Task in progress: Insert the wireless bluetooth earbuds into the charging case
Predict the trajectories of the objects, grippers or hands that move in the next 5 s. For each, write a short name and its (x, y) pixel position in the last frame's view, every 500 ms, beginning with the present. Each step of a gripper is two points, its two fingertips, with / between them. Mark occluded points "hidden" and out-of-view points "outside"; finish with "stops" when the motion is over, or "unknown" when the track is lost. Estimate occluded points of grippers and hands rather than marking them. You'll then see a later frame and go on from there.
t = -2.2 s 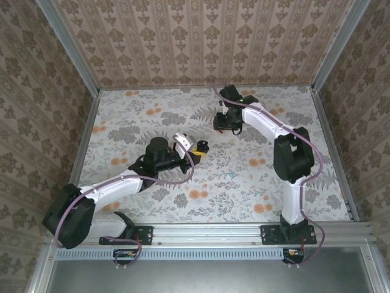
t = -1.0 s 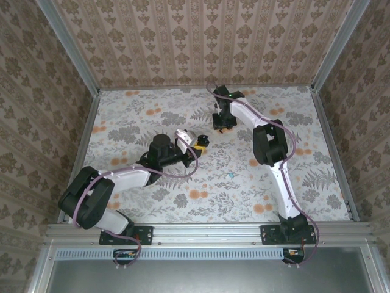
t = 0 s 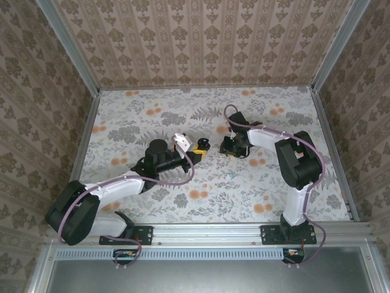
black charging case: (204, 145) (202, 148) (202, 152) (203, 154) (203, 154) (203, 155) (203, 154) (201, 151) (201, 142) (203, 134) (203, 132)
robot's left gripper: (203, 149)/(204, 151) (199, 152)/(201, 154) (202, 158)/(203, 160) (202, 158)/(203, 161) (202, 158)/(203, 161) (202, 159)/(203, 162) (202, 159)/(203, 161) (200, 155)/(201, 157) (200, 148)/(201, 151) (203, 138)/(205, 141) (204, 137)/(206, 139)
robot's right gripper: (222, 153)/(228, 155) (221, 152)/(227, 155) (222, 151)/(229, 152) (224, 152)/(231, 152) (225, 152)/(230, 153) (226, 152)/(228, 152) (225, 142)/(228, 142) (226, 136)/(228, 137) (228, 131)/(230, 132) (220, 128)/(222, 128) (207, 129)/(209, 129)

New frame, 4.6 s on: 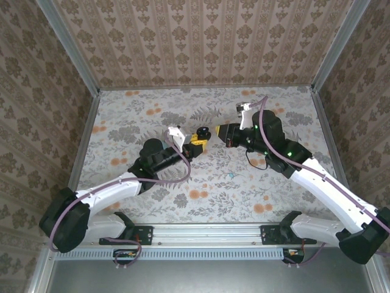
black charging case: (204, 134) (202, 131) (199, 131) (198, 131) (197, 131) (196, 131) stops
robot's left gripper: (204, 138)/(206, 140) (203, 136)/(205, 139) (200, 136)/(203, 138) (199, 136)/(201, 138) (198, 136)/(201, 138) (197, 136)/(199, 138) (196, 136)/(198, 138) stops
robot's right gripper: (218, 128)/(219, 128) (207, 130)/(208, 129) (203, 129)/(205, 129) (200, 129)/(202, 129) (199, 126)/(200, 126) (199, 128)/(200, 128) (198, 129)/(200, 129) (196, 129)/(198, 129) (196, 130)/(198, 129) (196, 133)/(200, 132) (196, 138)/(205, 136)

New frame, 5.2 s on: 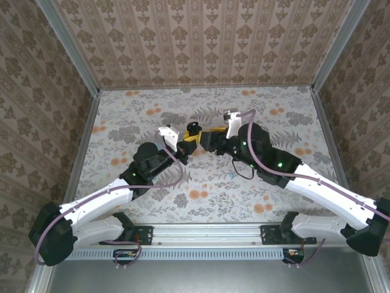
black charging case: (194, 129) (199, 133) (203, 136) (204, 134) (205, 135) (206, 136) (207, 138) (211, 142) (211, 142) (205, 136) (188, 129)
black earbud: (197, 130) (202, 135) (205, 137) hidden hidden hidden hidden hidden (215, 147) hidden hidden
robot's left gripper: (195, 134)/(197, 136) (199, 138)/(201, 140) (204, 140)/(206, 142) (205, 139)/(207, 142) (205, 139)/(207, 141) (205, 139)/(207, 141) (208, 144)/(209, 147) (212, 149)/(213, 152) (211, 146)/(211, 149) (207, 137)/(208, 140) (186, 134)/(188, 135)
robot's right gripper: (200, 133)/(210, 131) (213, 123)/(217, 123) (209, 132)/(211, 132) (207, 135)/(208, 134) (204, 135)/(205, 135) (203, 136)/(204, 136) (215, 127)/(223, 127) (213, 132)/(216, 133) (210, 134)/(212, 135) (223, 134)/(228, 134) (238, 142)/(245, 143)

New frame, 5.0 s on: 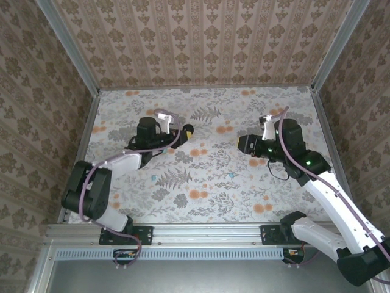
black charging case: (188, 129) (186, 133) (184, 137) (182, 141) hidden hidden hidden hidden hidden hidden (182, 141)
light blue charging case: hidden hidden hidden (161, 146) (161, 146) hidden hidden hidden hidden hidden (206, 152)
robot's left gripper: (188, 133)/(190, 134) (180, 141)/(183, 140) (178, 142)/(183, 142) (160, 130)/(167, 130) (134, 151)/(142, 148) (130, 153)/(138, 149) (130, 152)/(138, 148) (130, 151)/(138, 147) (136, 147)/(144, 145) (182, 152)/(186, 165) (190, 146)/(193, 162)
robot's right gripper: (238, 141)/(245, 142) (234, 145)/(242, 147) (227, 146)/(235, 148) (210, 148)/(219, 148) (168, 142)/(177, 139) (158, 150)/(169, 143) (159, 154)/(170, 146) (162, 153)/(166, 148) (180, 158)/(184, 153) (198, 154)/(201, 148) (210, 159)/(213, 153)

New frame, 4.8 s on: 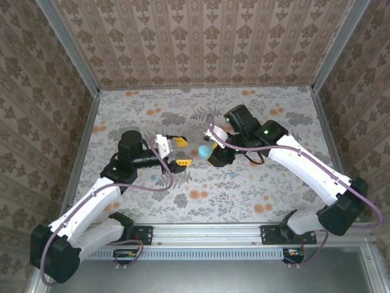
light blue charging case: (206, 152) (207, 152) (208, 152) (208, 154) (208, 157) (208, 160) (207, 160) (207, 160) (206, 158) (202, 152) (198, 145)
robot's left gripper: (188, 145)/(191, 160) (189, 136)/(195, 149) (195, 145)/(198, 159) (200, 148)/(203, 165) (199, 147)/(202, 164) (205, 151)/(205, 168) (205, 154)/(205, 169) (205, 154)/(204, 168) (206, 157)/(205, 166) (203, 152)/(203, 160) (195, 144)/(197, 150)
robot's right gripper: (208, 160)/(211, 153) (211, 159)/(214, 152) (210, 159)/(213, 151) (210, 160)/(212, 153) (210, 161)/(212, 153) (210, 167)/(211, 159) (209, 167)/(210, 159) (209, 167)/(210, 159) (210, 167)/(210, 159) (208, 167)/(211, 148) (208, 147)/(219, 133)

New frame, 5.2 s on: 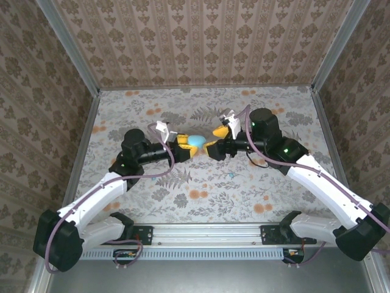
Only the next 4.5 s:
light blue charging case: (196, 141) (196, 140) (195, 140) (193, 138) (191, 136) (176, 132) (143, 128) (136, 130) (132, 130) (131, 131)
robot's left gripper: (194, 142)/(196, 147) (194, 140)/(196, 145) (194, 141)/(196, 146) (194, 143)/(196, 148) (190, 141)/(193, 146) (178, 138)/(181, 142) (142, 134)/(148, 136) (136, 137)/(142, 138) (133, 137)/(139, 138) (131, 138)/(138, 138)
robot's right gripper: (204, 146)/(213, 134) (198, 146)/(205, 135) (197, 141)/(204, 131) (200, 131)/(209, 121) (203, 130)/(212, 121) (205, 136)/(214, 131) (183, 172)/(193, 168) (157, 185)/(165, 181) (152, 181)/(161, 178) (151, 179)/(159, 175)

